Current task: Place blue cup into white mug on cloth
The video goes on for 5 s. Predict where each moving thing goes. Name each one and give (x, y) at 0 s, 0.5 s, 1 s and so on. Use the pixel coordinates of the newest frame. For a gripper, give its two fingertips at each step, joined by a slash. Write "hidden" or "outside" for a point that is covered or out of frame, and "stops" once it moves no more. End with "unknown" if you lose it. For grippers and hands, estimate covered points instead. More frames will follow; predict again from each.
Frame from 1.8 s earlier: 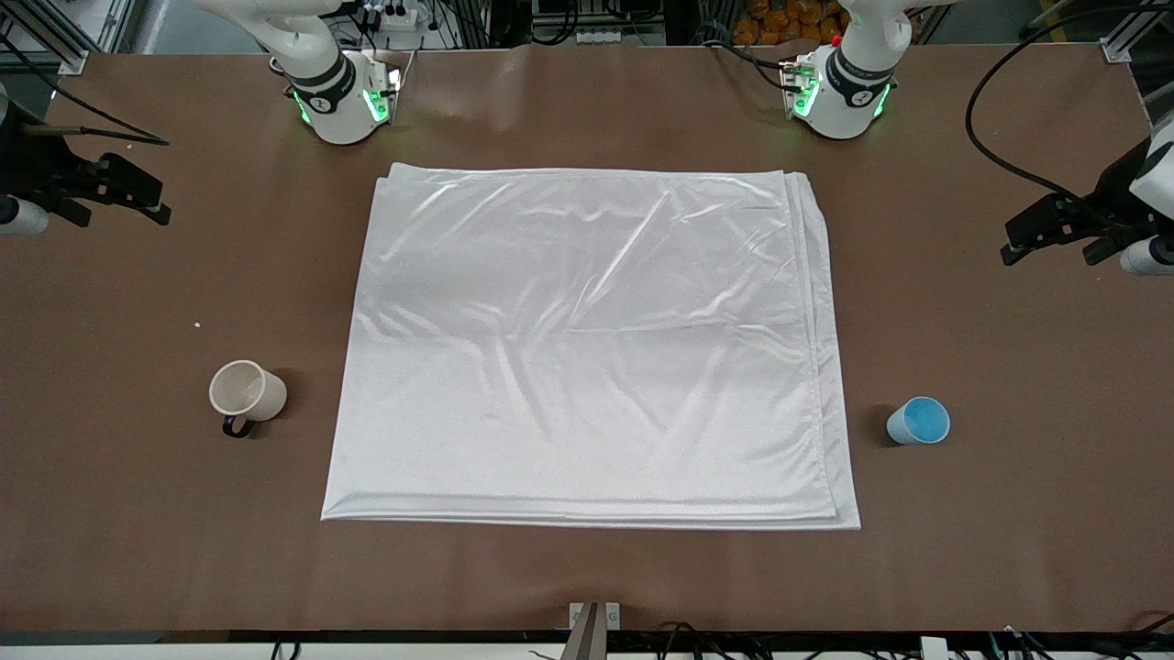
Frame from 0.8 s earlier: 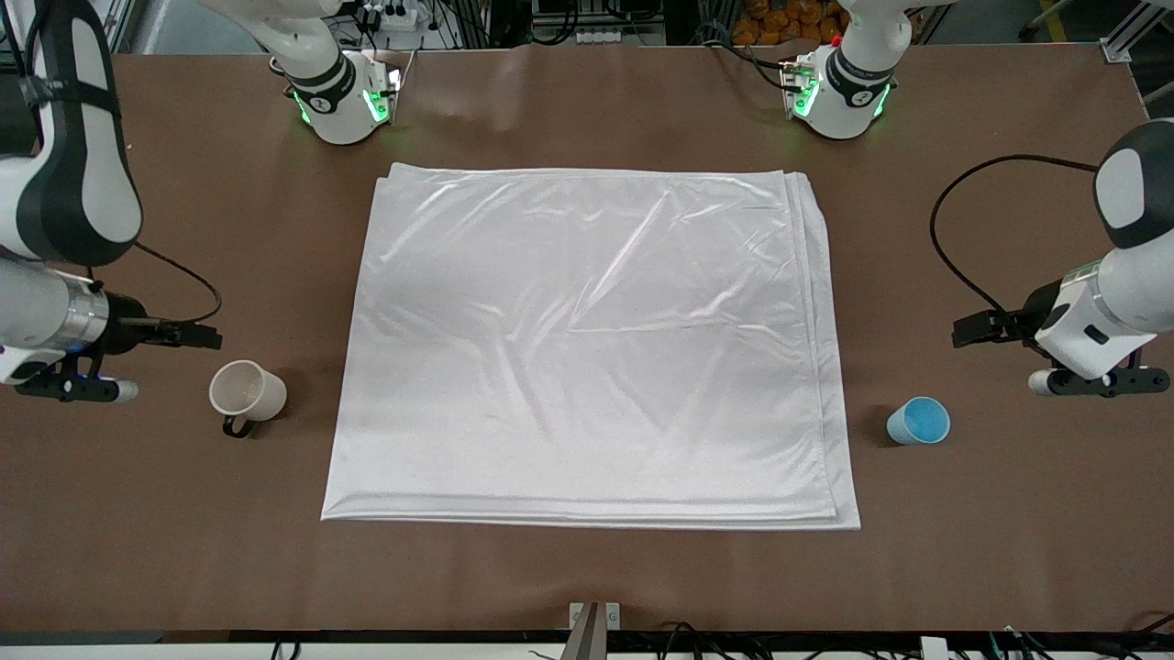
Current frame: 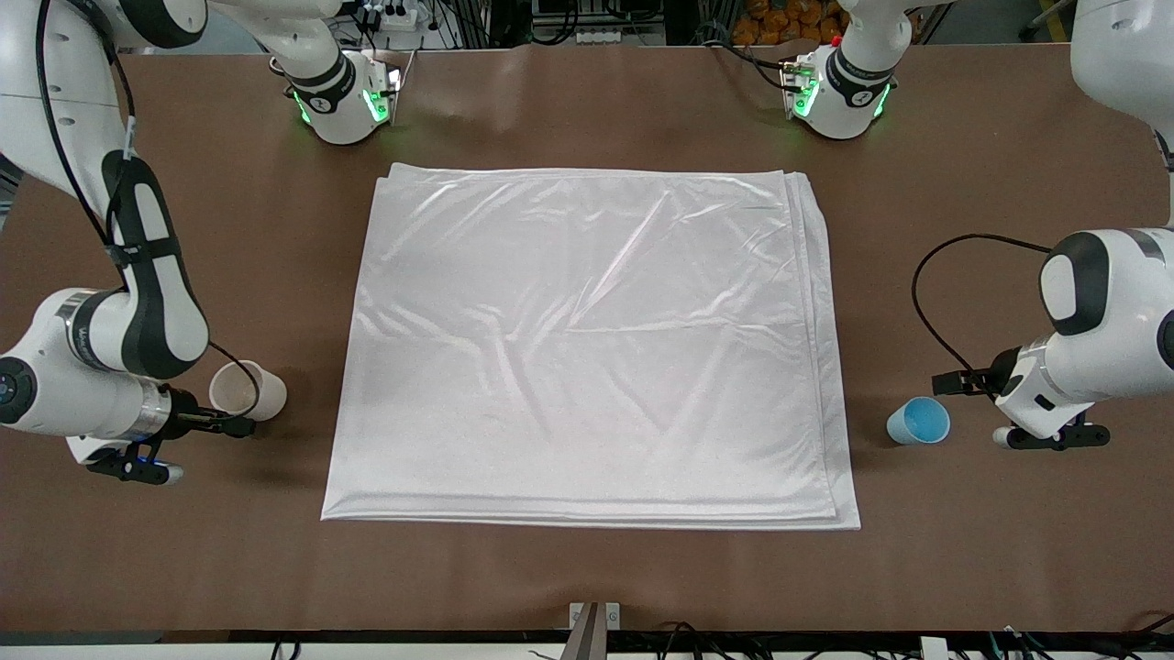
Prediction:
white mug: (248, 394) (251, 393) (254, 392) (296, 383) (358, 370) (460, 353) (536, 341) (561, 339) stops
blue cup: (919, 422) (919, 422) (919, 422) (919, 422) (918, 421) (915, 418) (913, 421) (910, 426) (904, 427) (897, 422) (865, 404)
robot's left gripper: (938, 390)/(993, 386) (934, 410)/(987, 406) (928, 415)/(979, 411) (923, 415)/(974, 412) (931, 415)/(953, 413) (940, 415)/(941, 415) (938, 418)/(940, 418) (937, 424)/(940, 424) (930, 426)/(932, 426) (925, 420)/(927, 420) (895, 399)/(897, 399)
robot's right gripper: (202, 417)/(249, 426) (219, 418)/(262, 428) (239, 421)/(248, 423) (258, 414)/(262, 415) (349, 400)/(353, 402) (448, 380)/(452, 383) (517, 366)/(521, 370) (535, 362)/(538, 365) (533, 354)/(553, 377) (457, 365)/(494, 397) (336, 389)/(384, 407)

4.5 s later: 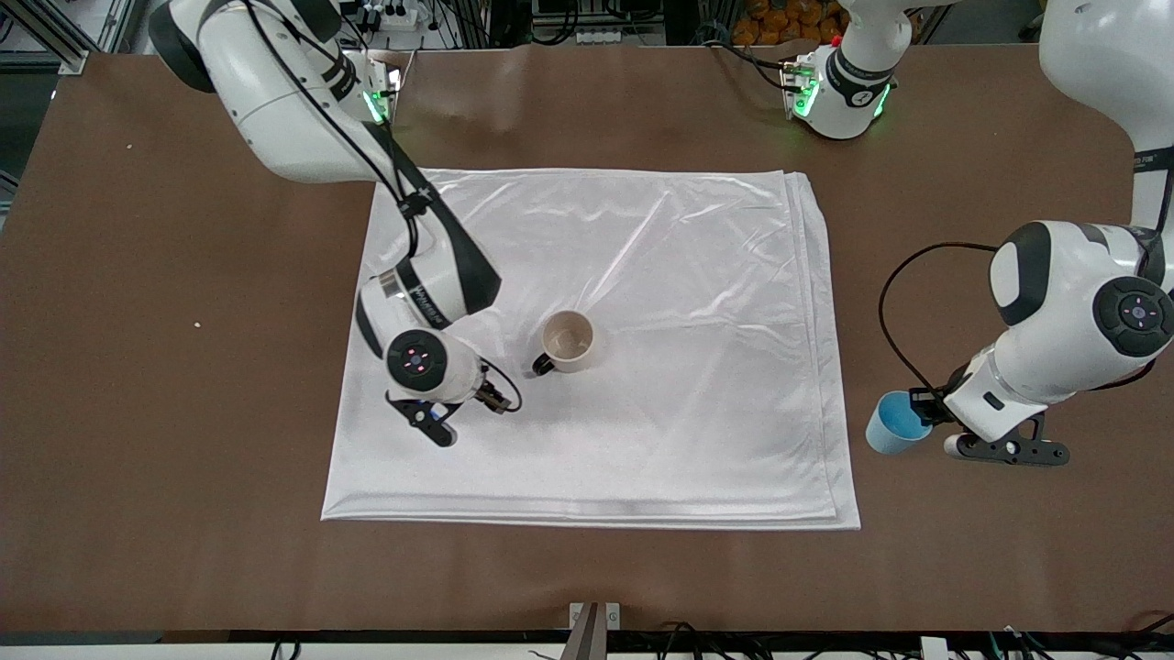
blue cup: (897, 422) (865, 404) (828, 385) (765, 359) (702, 333) (641, 314) (591, 310) (569, 318) (567, 329) stops
robot's left gripper: (925, 420)/(927, 420) (895, 399)/(897, 399) (860, 382)/(862, 382) (793, 355)/(795, 355) (730, 326)/(732, 326) (666, 299)/(668, 298) (611, 294)/(613, 294) (591, 303)/(592, 303) (589, 313)/(590, 313) (574, 318)/(601, 315) (563, 324)/(619, 318)
robot's right gripper: (457, 365)/(494, 397) (336, 389)/(384, 407) (322, 380)/(371, 389) (272, 372)/(324, 373) (219, 351)/(280, 351) (145, 300)/(215, 301) (117, 285)/(189, 288) (100, 281)/(173, 285) (95, 285)/(169, 286) (74, 286)/(149, 287) (54, 281)/(130, 283)

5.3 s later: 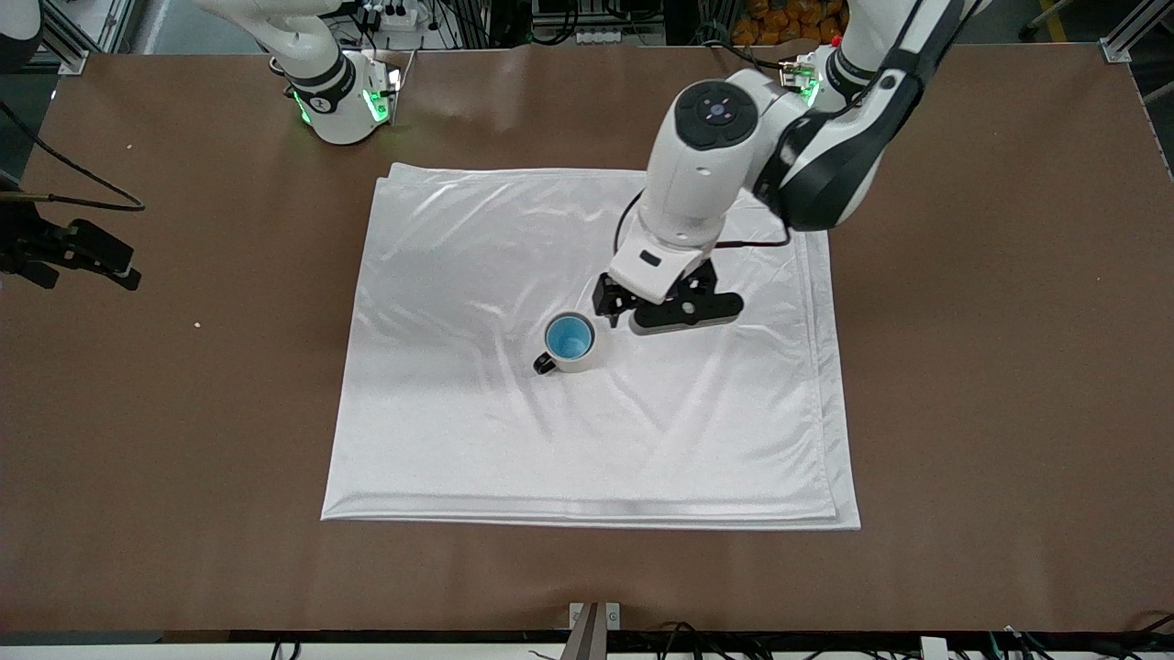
robot's left gripper: (614, 321)/(675, 313) (727, 299)/(797, 293) (847, 291)/(921, 283) (949, 287)/(1022, 287) (957, 269)/(1034, 270) (1007, 263)/(1089, 263) (1024, 258)/(1108, 257) (1033, 256)/(1117, 253) (1038, 257)/(1122, 254) stops
robot's right gripper: (58, 281)/(134, 283) (63, 281)/(139, 282) (70, 282)/(145, 282) (71, 282)/(147, 282) (72, 282)/(147, 282) (72, 282)/(147, 282) (72, 282)/(147, 282) (74, 282)/(149, 282) (78, 282)/(152, 282) (85, 283)/(158, 283) (91, 284)/(163, 284)

